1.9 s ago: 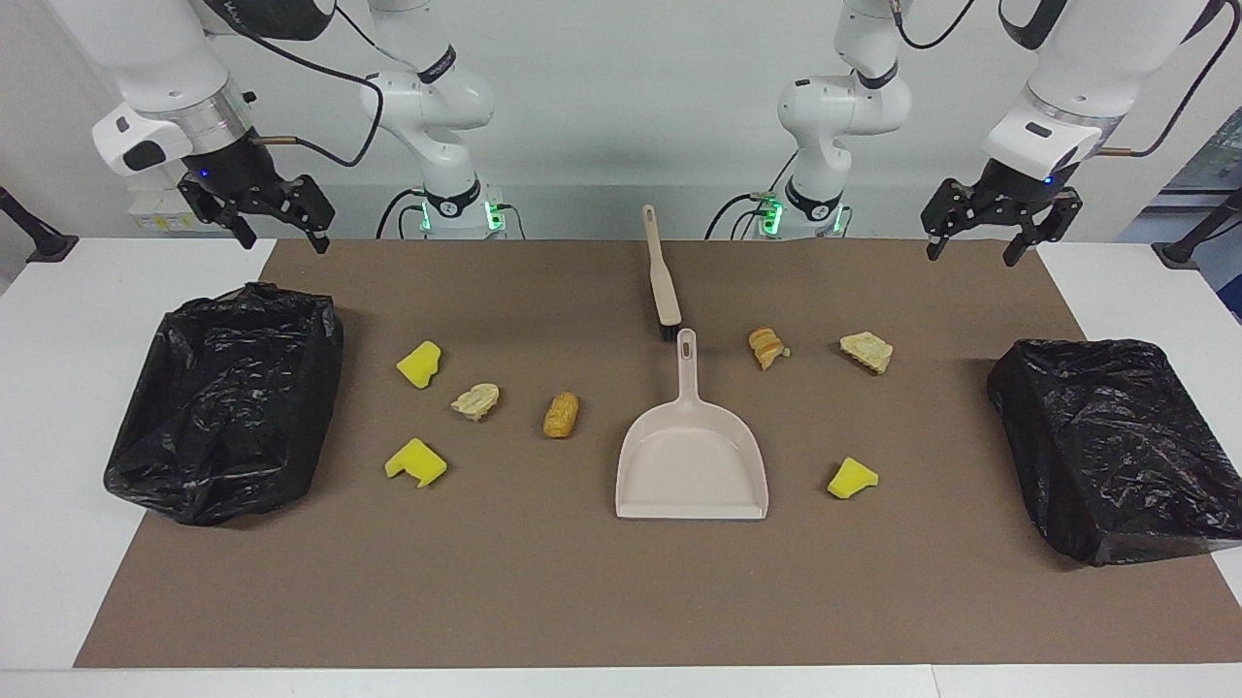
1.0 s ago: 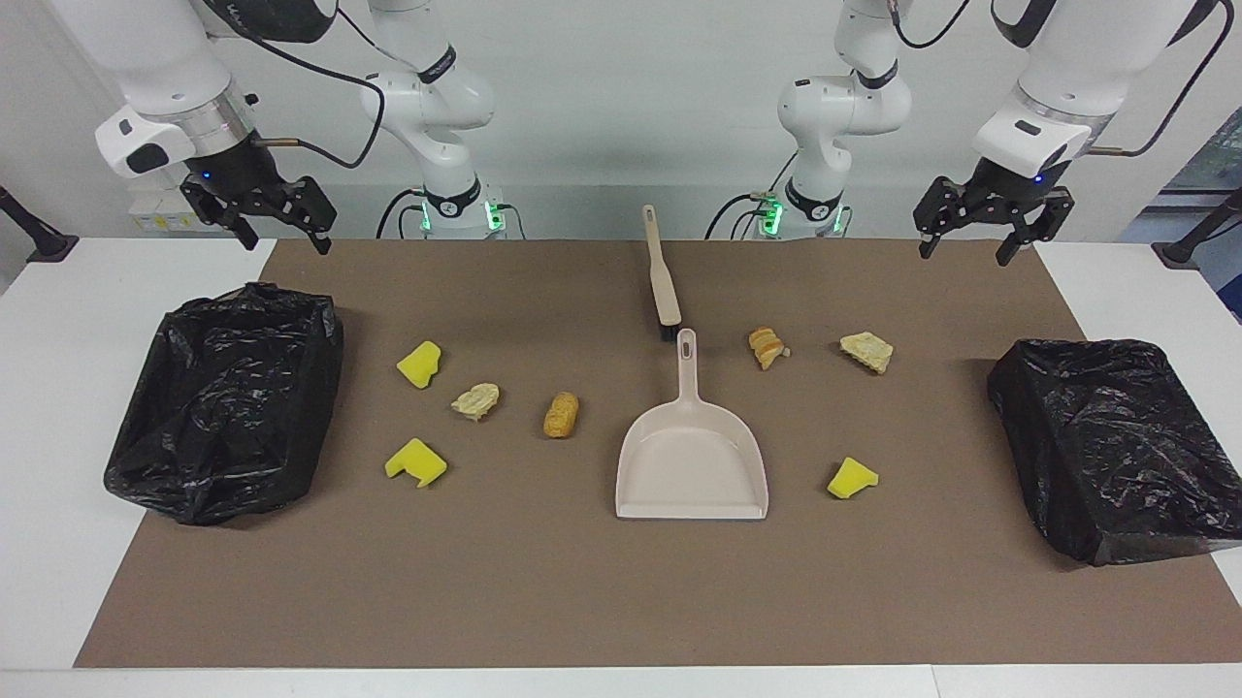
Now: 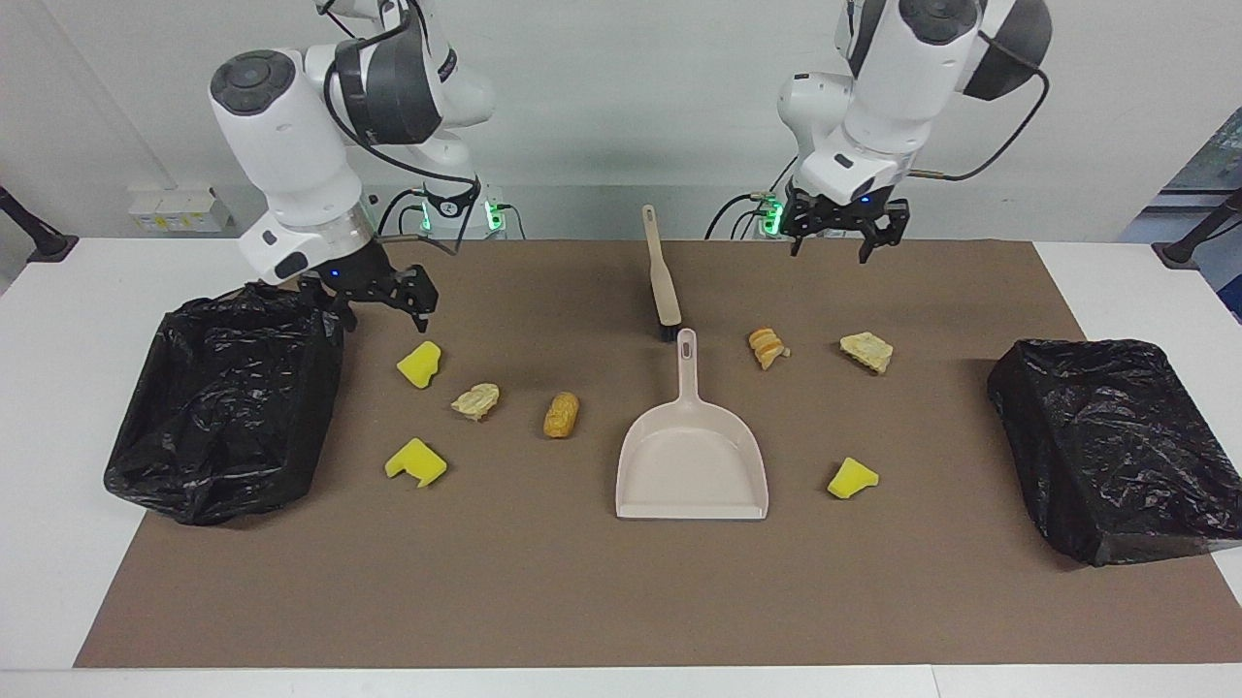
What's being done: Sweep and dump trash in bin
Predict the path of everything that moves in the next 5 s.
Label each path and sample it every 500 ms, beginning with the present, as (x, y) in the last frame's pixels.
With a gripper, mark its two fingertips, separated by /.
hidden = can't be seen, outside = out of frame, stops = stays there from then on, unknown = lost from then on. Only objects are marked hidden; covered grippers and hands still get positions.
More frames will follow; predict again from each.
beige dustpan: (691, 446) (691, 446) (691, 446) (691, 446) (691, 446) (686, 448) (678, 452) (640, 457) (598, 459) (587, 435) (578, 400)
beige hand brush: (662, 275) (662, 275) (662, 275) (662, 275) hidden hidden hidden (782, 269) (886, 289) (906, 315) (876, 354)
pale bread wedge: (866, 351) (866, 351) (866, 351) (866, 351) (866, 351) (866, 351) (866, 351) (866, 351) (866, 351) (866, 351) (843, 369)
robot's left gripper: (794, 252)/(857, 258) (696, 239)/(750, 243) (644, 241)/(691, 244) (632, 235)/(677, 238) (631, 235)/(673, 237) (641, 238)/(661, 239) (667, 232)/(680, 233) (747, 213)/(762, 212) (837, 242)/(850, 235) (860, 271)/(871, 263) (823, 308)/(835, 300)
robot's right gripper: (358, 330)/(424, 330) (458, 381)/(518, 382) (550, 379)/(609, 382) (615, 380)/(672, 384) (656, 375)/(711, 377) (666, 372)/(712, 374) (673, 373)/(691, 374) (633, 371)/(653, 371) (543, 370)/(564, 365) (504, 381)/(518, 367) (489, 374)/(496, 358)

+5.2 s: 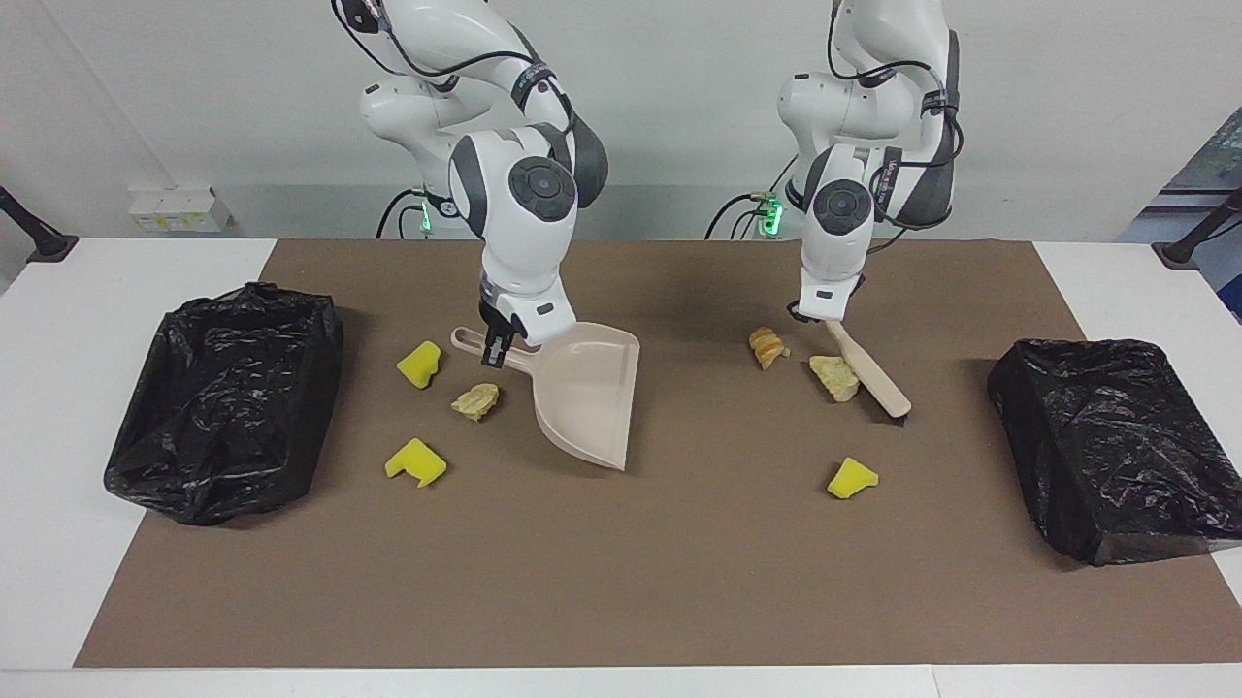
beige dustpan: (574, 388) (574, 365) (585, 357) (596, 357) (608, 367) (620, 371) (625, 370) (625, 370) (622, 369) stops
beige hand brush: (864, 368) (846, 370) (804, 353) (778, 345) (796, 362) (850, 428) (897, 475) (862, 430) (806, 383) (814, 355) (798, 331)
croissant piece: (769, 347) (769, 347) (757, 346) (743, 344) stops
pale bread wedge: (834, 376) (817, 391) (786, 389) (760, 389) (754, 390) (755, 390) (755, 390) (755, 390) (738, 383) (729, 379) (727, 378)
yellow sponge piece: (852, 477) (852, 477) (852, 477) (852, 477) (852, 477) (852, 477) (852, 477) (828, 445) (777, 397) (783, 377) (778, 359)
robot's left gripper: (814, 320)/(827, 312) (797, 321)/(810, 313) (765, 295)/(778, 288) (733, 292)/(747, 288) (771, 292)/(787, 290) (848, 366)/(865, 369) (915, 418)/(932, 424) (881, 381)/(896, 388) (827, 332)/(841, 338) (805, 298)/(820, 299) (767, 270)/(781, 267)
robot's right gripper: (491, 366)/(496, 350) (496, 356)/(497, 340) (510, 351)/(510, 335) (523, 347)/(523, 332) (538, 359)/(540, 344) (551, 362)/(553, 347) (551, 362)/(553, 347) (551, 362)/(553, 347) (549, 363)/(551, 348) (542, 365)/(542, 350) (540, 365)/(541, 350)

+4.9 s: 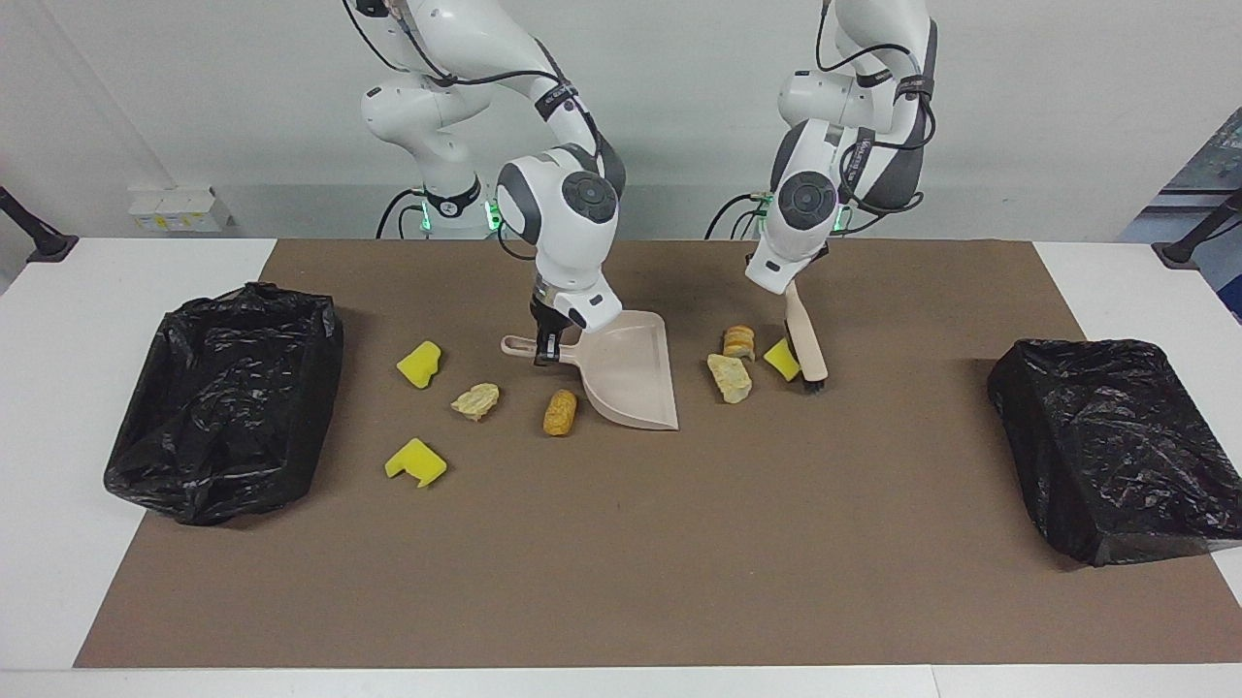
beige dustpan: (615, 366) (615, 366) (615, 366) (612, 366) (611, 366) (610, 372) (596, 371) (572, 347) (528, 349) (452, 349) (334, 342)
beige hand brush: (801, 330) (763, 343) (708, 351) (646, 331) (649, 308) (696, 336) (716, 361) (682, 328) (652, 268) (639, 249) (639, 261)
croissant piece: (737, 343) (722, 343) (673, 351) (611, 342) (609, 341) (608, 348) (598, 348) (576, 324) (536, 322) (466, 322) (351, 313)
pale bread wedge: (728, 378) (720, 380) (681, 401) (661, 411) (660, 411) (662, 413) (651, 413) (632, 388) (590, 392) (509, 397) (384, 386)
yellow sponge piece: (782, 359) (744, 364) (689, 378) (619, 376) (635, 374) (637, 376) (627, 377) (605, 353) (563, 353) (489, 355) (367, 346)
robot's left gripper: (773, 271)/(787, 268) (731, 287)/(745, 284) (685, 297)/(698, 295) (631, 276)/(645, 277) (631, 251)/(646, 251) (676, 275)/(691, 276) (709, 309)/(723, 311) (675, 278)/(689, 279) (645, 223)/(659, 223) (628, 204)/(641, 204) (622, 215)/(635, 215)
robot's right gripper: (540, 365)/(541, 350) (540, 365)/(541, 350) (540, 365)/(541, 350) (537, 366)/(538, 351) (536, 367)/(537, 352) (534, 378)/(533, 363) (523, 380)/(523, 365) (491, 361)/(490, 345) (439, 359)/(440, 343) (354, 359)/(358, 342) (229, 352)/(235, 335)

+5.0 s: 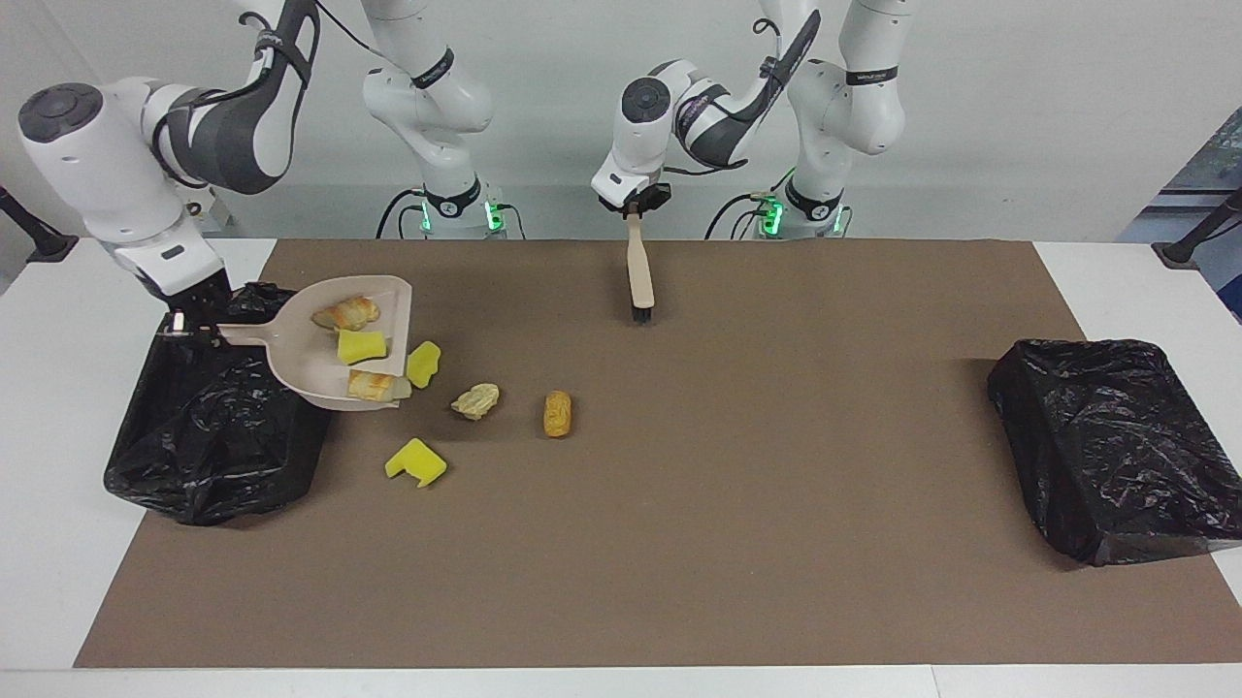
beige dustpan: (328, 341) (216, 343) (171, 361) (154, 354) (168, 346) (278, 376) (407, 415) (510, 428) (586, 434) (628, 446) (650, 462)
croissant piece: (345, 312) (242, 312) (216, 336) (259, 363) (270, 368) hidden (270, 368) stops
pale bread wedge: (378, 386) (262, 394) (244, 432) (265, 434) stops
yellow sponge piece: (361, 345) (253, 348) (219, 378) (254, 396) (258, 401) hidden (256, 401) stops
robot's left gripper: (622, 216)/(635, 215) (622, 225)/(635, 225) (618, 227)/(637, 226) (631, 255)/(678, 254) (749, 303)/(806, 304) (907, 287)/(976, 292) (952, 264)/(1024, 270) stops
robot's right gripper: (225, 351)/(231, 334) (91, 331)/(102, 313) (27, 319)/(41, 301) (29, 323)/(41, 304) (10, 293)/(23, 275) (163, 334)/(178, 317) (318, 352)/(337, 339) (457, 349)/(477, 341) (563, 345)/(582, 343) (616, 377)/(634, 376) (636, 387)/(654, 387)

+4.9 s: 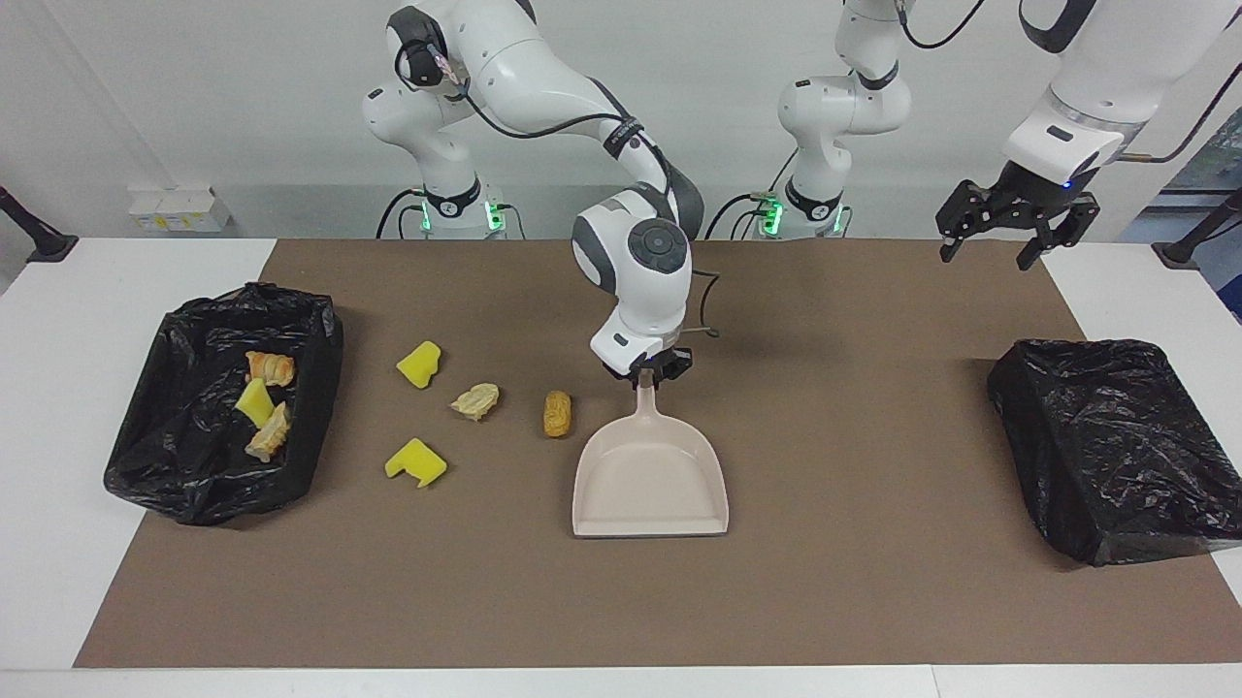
beige dustpan: (650, 461) (650, 463) (650, 463) (650, 463) (650, 463) (650, 463) (650, 463) (653, 463) (664, 462) (680, 449) (682, 428)
beige hand brush: hidden hidden (635, 266) (635, 266) (635, 266) (635, 266) (632, 266) (614, 267) (572, 272) (507, 293) (422, 322)
robot's left gripper: (950, 257)/(1021, 264) (949, 257)/(1021, 264) (948, 260)/(1020, 268) (858, 315)/(928, 327) (735, 351)/(799, 363) (635, 378)/(691, 385) (620, 396)/(672, 402) (623, 397)/(668, 403) (651, 400)/(670, 402) (714, 379)/(731, 387) (730, 374)/(742, 387)
robot's right gripper: (635, 387)/(653, 388) (622, 373)/(669, 373) (620, 298)/(671, 295) (619, 247)/(665, 249) (620, 232)/(664, 234) (617, 228)/(659, 237) (621, 231)/(655, 237) (626, 243)/(638, 244) (581, 232)/(594, 234) (515, 246)/(528, 248) (427, 276)/(441, 279)

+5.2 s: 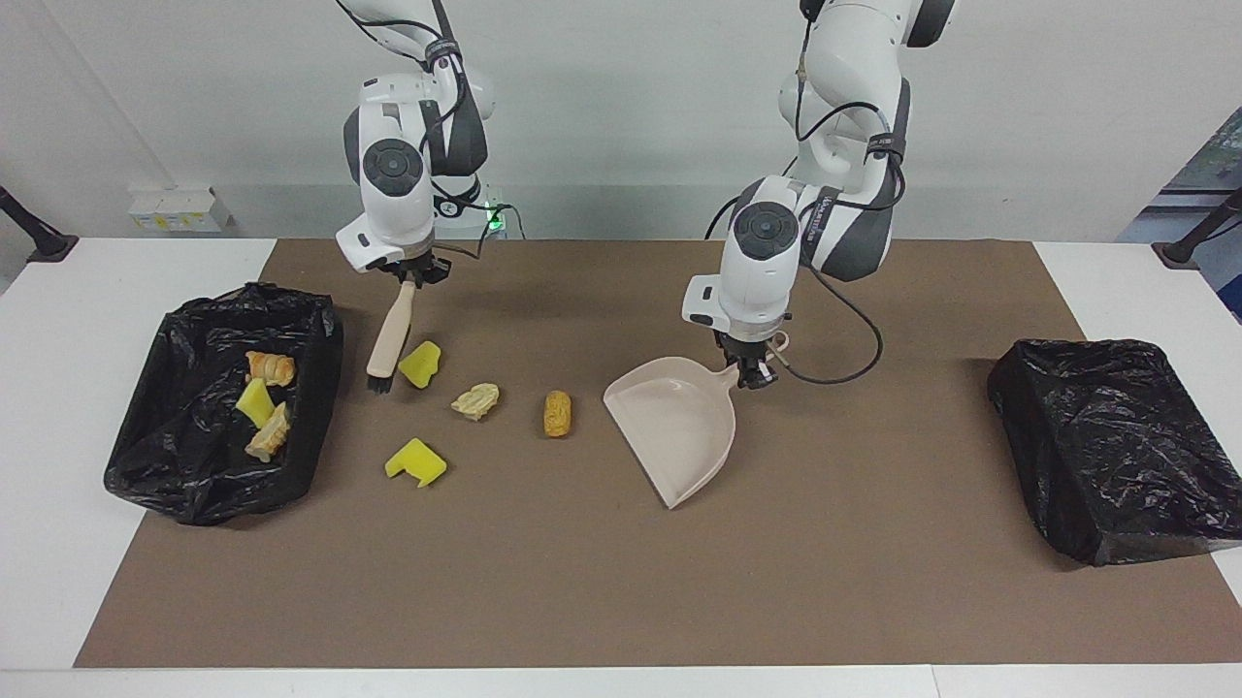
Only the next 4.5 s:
beige dustpan: (681, 421) (666, 409) (656, 405) (654, 405) (653, 404) (653, 406) (652, 415) (643, 424) stops
beige hand brush: (392, 332) (396, 337) (443, 365) (514, 390) (554, 381) (527, 377) (438, 407) (380, 441) (431, 444) (515, 426)
yellow sponge piece: (419, 363) (415, 361) (460, 389) (536, 408) (603, 417) (635, 422) (638, 431) (635, 441) stops
pale bread chunk: (475, 401) (475, 401) (488, 403) (555, 408) (599, 394) (612, 386) (608, 397) (599, 408) (591, 409) (600, 402)
small brown bread roll: (557, 413) (557, 413) (557, 413) (588, 408) (631, 390) (653, 381) (650, 388) (640, 395) (631, 396) (640, 392)
notched yellow sponge piece: (415, 461) (415, 461) (415, 461) (415, 461) (415, 461) (415, 461) (415, 461) (424, 461) (468, 457) (550, 450)
robot's left gripper: (732, 371)/(743, 385) (720, 364)/(730, 378) (712, 362)/(721, 377) (710, 364)/(717, 378) (710, 372)/(716, 387) (709, 376)/(714, 390) (715, 382)/(723, 397) (694, 377)/(704, 392) (689, 383)/(698, 397) (699, 381)/(707, 395)
robot's right gripper: (406, 282)/(420, 285) (409, 289)/(423, 293) (458, 316)/(471, 320) (520, 347)/(533, 350) (568, 335)/(582, 332) (517, 320)/(531, 318) (413, 351)/(430, 351) (367, 389)/(384, 390) (433, 390)/(448, 390) (505, 376)/(520, 375)

